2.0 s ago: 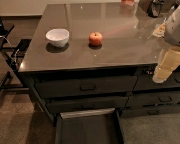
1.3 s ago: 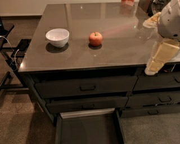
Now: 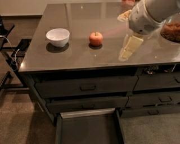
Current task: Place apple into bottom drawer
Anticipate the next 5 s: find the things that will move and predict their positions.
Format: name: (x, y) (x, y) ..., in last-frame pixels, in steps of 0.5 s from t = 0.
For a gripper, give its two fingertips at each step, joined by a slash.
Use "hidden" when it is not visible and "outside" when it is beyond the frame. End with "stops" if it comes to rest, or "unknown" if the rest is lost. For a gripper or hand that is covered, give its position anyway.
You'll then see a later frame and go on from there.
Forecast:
robot gripper: (121, 59)/(118, 19) (116, 56)/(114, 19) (110, 52)/(110, 19) (105, 49)/(107, 20) (100, 49)/(102, 23) (96, 49)/(98, 26) (93, 49)/(96, 29) (92, 48)/(94, 31) (91, 46)/(93, 34) (92, 46)/(94, 34) (95, 47)/(96, 33)

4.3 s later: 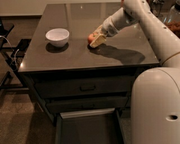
red apple: (94, 40) (97, 40) (101, 41) (108, 46) (117, 56) (121, 72) (121, 82) (119, 92) (116, 111) (114, 117) (112, 118)
robot gripper: (91, 46)/(93, 34) (94, 47)/(95, 33) (99, 49)/(99, 34) (105, 55)/(104, 37) (114, 66)/(112, 46) (116, 82)/(118, 61) (115, 93)/(118, 72) (113, 102)/(116, 82) (111, 120)/(114, 101) (109, 125)/(113, 108) (107, 126)/(111, 109)

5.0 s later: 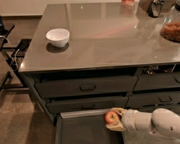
red apple: (112, 118) (109, 120) (107, 121) (105, 121) (103, 122) (102, 123) (100, 124) (97, 127) (94, 129) (92, 129) (91, 130)
robot gripper: (107, 126)/(111, 109) (103, 127)/(109, 113) (101, 128)/(107, 114) (100, 128)/(105, 115) (99, 128)/(103, 115) (97, 129)/(102, 117) (96, 130)/(100, 118) (94, 132)/(98, 121) (91, 134)/(95, 123) (89, 134)/(92, 123) (88, 135)/(92, 123)

